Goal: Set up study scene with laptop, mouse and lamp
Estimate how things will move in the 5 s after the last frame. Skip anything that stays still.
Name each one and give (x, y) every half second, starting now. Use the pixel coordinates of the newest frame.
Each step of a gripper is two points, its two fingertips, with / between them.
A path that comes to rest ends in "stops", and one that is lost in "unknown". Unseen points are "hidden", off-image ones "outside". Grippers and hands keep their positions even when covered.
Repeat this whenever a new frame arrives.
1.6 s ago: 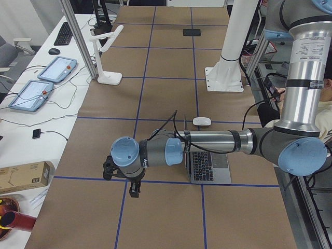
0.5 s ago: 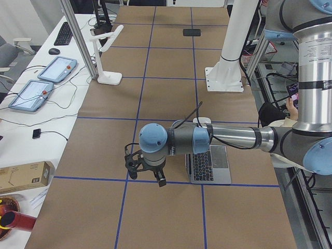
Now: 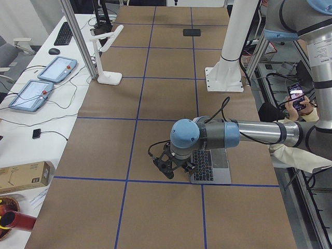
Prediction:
grey laptop: (206, 161) (206, 161) (206, 161) (206, 161) (206, 161) (206, 161) (198, 154) (188, 146) (177, 136) (162, 119) (150, 104)
robot's left gripper: (186, 170)/(171, 156) (189, 157)/(172, 148) (190, 147)/(173, 142) (193, 144)/(176, 140) (196, 145)/(180, 141) (192, 146)/(184, 144) (186, 142)/(185, 142) (181, 130)/(180, 130) (165, 112)/(164, 111) (150, 93)/(149, 93) (141, 78)/(140, 77)

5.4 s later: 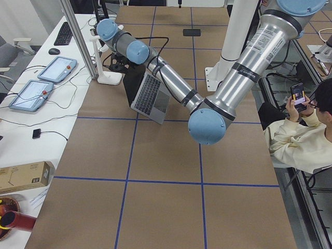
grey laptop: (146, 94) (145, 92) (143, 90) (140, 89) (136, 88) stops
robot's left gripper: (136, 69)/(135, 69) (133, 65)/(132, 65) (131, 64)/(130, 64) (127, 68)/(126, 68) (126, 71)/(125, 71) (126, 73)/(125, 73) (128, 75)/(124, 73) (133, 78)/(121, 71) (126, 88)/(115, 77) (125, 112)/(117, 98) (129, 125)/(123, 110)
robot's right gripper: (180, 8)/(179, 4) (180, 8)/(179, 4) (180, 8)/(180, 5) (181, 8)/(180, 5) (181, 9)/(180, 5) (181, 9)/(180, 5) (181, 9)/(180, 5) (180, 9)/(179, 5) (179, 9)/(178, 5) (179, 10)/(179, 6) (181, 15)/(181, 14)

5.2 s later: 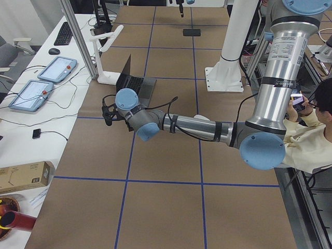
black mouse pad: (191, 32) (191, 32) (191, 32) (191, 32) (191, 32) (191, 33) (190, 34) (183, 34) (171, 36) (160, 37) (156, 39)
robot's left gripper: (130, 127)/(126, 111) (137, 131)/(135, 114) (141, 135)/(139, 118) (142, 136)/(140, 119) stops
robot's right gripper: (183, 18)/(183, 17) (187, 23)/(187, 22) (189, 26)/(189, 25) (189, 29)/(189, 29) (189, 31)/(190, 30) (189, 32)/(190, 31) (188, 31)/(188, 31) (181, 27)/(181, 27) (169, 25)/(169, 25) (160, 31)/(160, 31) (156, 35)/(156, 35)

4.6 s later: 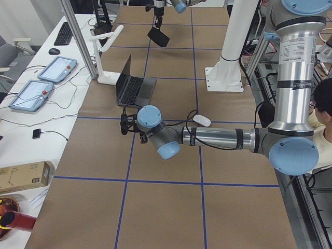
black mouse pad: (158, 37) (156, 40) (153, 43) (151, 47) (151, 55) (151, 62) (151, 65) stops
robot's left gripper: (142, 137)/(141, 121) (142, 138)/(141, 121) (142, 138)/(142, 121) (142, 138)/(141, 121) (142, 139)/(141, 122) (145, 137)/(142, 121) (158, 127)/(157, 113) (168, 123)/(168, 109) (165, 129)/(164, 115) (159, 134)/(158, 120) (161, 133)/(162, 120)
robot's right gripper: (159, 32)/(159, 32) (156, 36)/(156, 36) (154, 39)/(154, 39) (151, 40)/(151, 40) (149, 41)/(152, 36) (153, 43)/(155, 36) (162, 41)/(162, 34) (167, 36)/(165, 29) stops

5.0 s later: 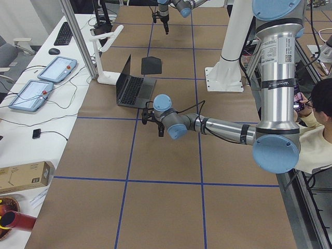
white computer mouse: hidden hidden (202, 121) (202, 121) (202, 121) (202, 121) (202, 121) (202, 121) (201, 119) (198, 113) (195, 106)
robot's left gripper: (161, 134)/(162, 120) (166, 123)/(166, 110) (170, 119)/(172, 106) (172, 123)/(178, 112) (177, 123)/(184, 113) (188, 119)/(194, 108) (195, 122)/(200, 112) (201, 124)/(206, 114) (201, 127)/(206, 117) (201, 126)/(205, 119) (200, 121)/(203, 115)
robot's right gripper: (167, 34)/(165, 27) (167, 34)/(165, 27) (168, 30)/(165, 23) (167, 26)/(164, 20) (167, 24)/(164, 19) (168, 21)/(164, 17) stops

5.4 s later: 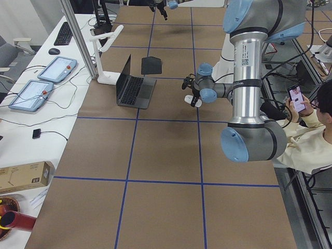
white computer mouse: (193, 101) (185, 88) (178, 75) (171, 68) (163, 67) (155, 66) (150, 65) (150, 65) hidden hidden (150, 65)
robot's left gripper: (194, 108)/(197, 102) (183, 92)/(186, 85) (178, 80)/(180, 74) (172, 72)/(173, 67) (161, 66)/(162, 61) (154, 65)/(154, 60) (152, 65)/(152, 57) (153, 73)/(155, 65) (146, 91)/(149, 83) (131, 113)/(136, 104) (120, 145)/(127, 132)
robot's right gripper: (167, 20)/(163, 15) (165, 16)/(162, 12) (164, 15)/(161, 11) (164, 14)/(162, 10) (164, 13)/(161, 9) (163, 13)/(161, 8) stops

